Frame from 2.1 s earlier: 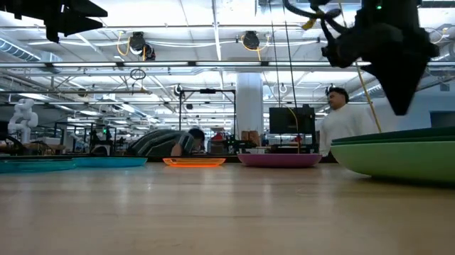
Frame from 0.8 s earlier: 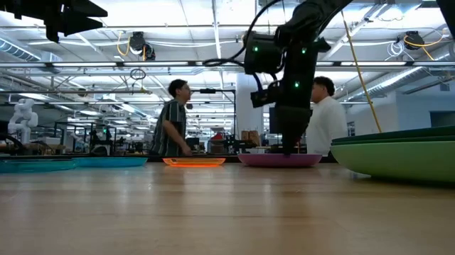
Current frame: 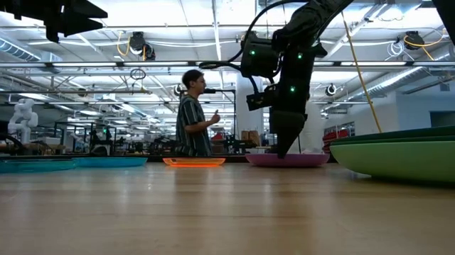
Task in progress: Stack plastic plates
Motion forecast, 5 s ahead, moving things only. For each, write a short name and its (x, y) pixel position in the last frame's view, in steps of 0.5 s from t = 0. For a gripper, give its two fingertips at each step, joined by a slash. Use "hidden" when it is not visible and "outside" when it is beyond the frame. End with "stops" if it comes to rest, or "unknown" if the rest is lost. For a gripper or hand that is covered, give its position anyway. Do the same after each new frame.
purple plastic plate: (287, 160) (289, 137) (324, 101) (387, 81) (409, 74) (412, 109) (418, 125) (426, 130) (434, 131) (440, 131) (441, 129)
light green plastic plate: (430, 160) (430, 160) (430, 160) (430, 160) (430, 160) (430, 160) (430, 160) (430, 160) (434, 160) (440, 160) (441, 160)
dark green nested plates: (430, 142) (430, 142) (430, 142) (430, 142) (430, 142) (430, 142) (430, 142) (430, 142) (434, 142) (440, 142) (441, 141)
robot's right gripper: (281, 158)/(282, 158) (284, 129)/(284, 129) (309, 73)/(309, 73) (372, 39)/(372, 39) (369, 36)/(369, 36) (368, 26)/(370, 31) (352, 42)/(356, 49) (389, 118)/(390, 119) (439, 149)/(439, 149) (421, 135)/(421, 135) (440, 123)/(440, 123)

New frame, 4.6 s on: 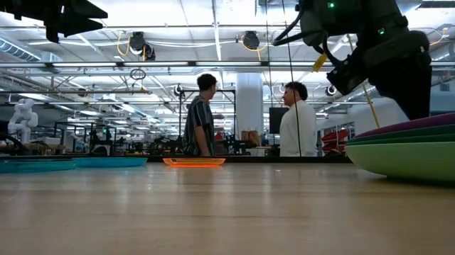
purple plastic plate: (442, 130) (441, 129) (440, 127) (431, 128) (420, 129) (423, 128) stops
light green plastic plate: (442, 160) (440, 159) (439, 159) (429, 159) (419, 159) (421, 159) stops
dark green nested plates: (442, 142) (440, 140) (439, 139) (429, 139) (419, 140) (421, 139) stops
robot's left gripper: (103, 26)/(108, 16) (103, 26)/(108, 16) (103, 26)/(108, 16) (103, 26)/(108, 16) (103, 26)/(108, 16) (103, 26)/(108, 16) (103, 26)/(108, 15) (113, 25)/(117, 12) (145, 52)/(152, 41) (161, 70)/(169, 60) (177, 76)/(184, 66)
robot's right gripper: (429, 128)/(429, 128) (429, 136)/(429, 136) (424, 157)/(424, 157) (389, 154)/(389, 154) (389, 145)/(389, 145) (402, 146)/(402, 146) (369, 126)/(369, 126) (297, 70)/(297, 70) (293, 38)/(293, 38) (298, 34)/(298, 34) (298, 34)/(298, 34)

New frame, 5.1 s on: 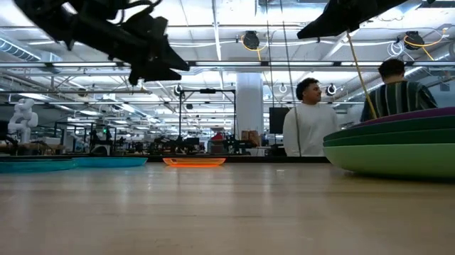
translucent orange plate: (194, 162) (194, 162) (194, 162) (194, 162) (194, 162) (194, 162) (193, 159) (220, 133) (252, 102) (248, 104) (246, 106)
robot's left gripper: (183, 77)/(191, 68) (195, 117)/(199, 122) (194, 147)/(198, 153) (195, 160)/(199, 166) (195, 160)/(198, 165) (196, 162)/(196, 163) (201, 157)/(201, 157) (227, 127)/(227, 127) (263, 82)/(263, 82) (256, 82)/(256, 82) (242, 94)/(242, 95)
robot's right gripper: (298, 34)/(298, 34) (298, 35)/(298, 35) (299, 36)/(299, 36) (299, 36)/(299, 36) (299, 36)/(299, 36) (299, 36)/(299, 36) (299, 32)/(299, 32) (309, 8)/(309, 8) outside outside (297, 25)/(297, 25)

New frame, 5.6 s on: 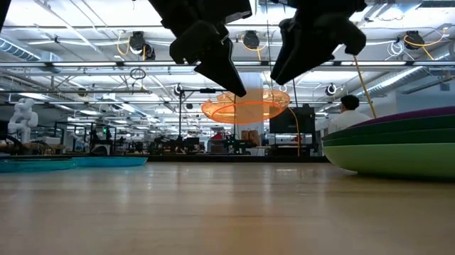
translucent orange plate: (246, 106) (250, 103) (255, 101) (257, 96) (269, 96) (339, 101) (409, 106) hidden hidden hidden hidden
robot's left gripper: (244, 93)/(244, 93) (250, 87)/(250, 87) (254, 84)/(254, 84) (256, 82)/(256, 83) (250, 73)/(250, 75) (222, 67)/(222, 69) (208, 78)/(207, 80) (179, 98)/(177, 101) (148, 136)/(145, 140) (138, 136)/(137, 139) (132, 147)/(133, 150)
robot's right gripper: (278, 83)/(273, 79) (277, 89)/(272, 85) (277, 89)/(274, 87) (273, 86)/(272, 85) (281, 89)/(281, 89) (359, 96)/(359, 96) (407, 85)/(405, 86) (362, 83)/(358, 83) (329, 65)/(325, 64) (317, 34)/(314, 36) (316, 37)/(314, 40)

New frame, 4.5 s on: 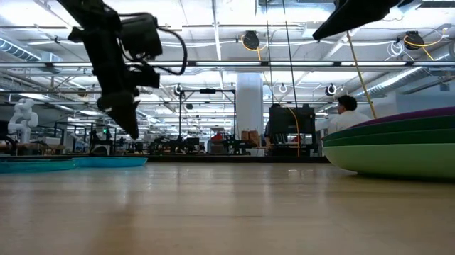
translucent teal plate: (109, 162) (109, 162) (109, 162) (109, 162) (108, 162) (107, 162) (107, 162) (107, 162) (107, 162) (116, 160) (128, 157)
robot's left gripper: (138, 136)/(137, 139) (132, 147)/(133, 150) (128, 154)/(130, 157) (130, 158)/(132, 159) (131, 160)/(133, 162) (124, 150)/(126, 153) (124, 153)/(126, 156) (118, 162)/(119, 165) (118, 165)/(119, 169) (118, 168)/(119, 169) (137, 155)/(137, 156)

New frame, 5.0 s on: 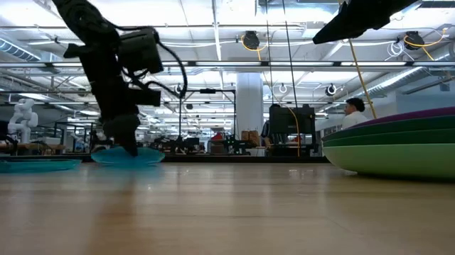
translucent teal plate: (128, 157) (170, 126) (205, 85) (213, 71) (226, 55) (238, 39) (237, 40) (237, 43) (239, 50) (226, 64) (210, 80)
robot's left gripper: (137, 155)/(137, 156) (175, 115)/(175, 115) (196, 60)/(196, 60) (198, 49)/(198, 48) (200, 36)/(200, 36) (213, 12)/(212, 12) (211, 14)/(211, 14) (210, 17)/(210, 16) (213, 25)/(212, 24) (195, 47)/(193, 46) (185, 60)/(184, 59)
robot's right gripper: (316, 36)/(314, 40) (311, 29)/(309, 33) (277, 22)/(276, 27) (254, 2)/(251, 10) (257, 0)/(252, 9) (260, 3)/(254, 11) (263, 1)/(255, 10) (258, 12)/(255, 15) (256, 12)/(254, 15) (254, 23)/(251, 29) (254, 23)/(250, 30)

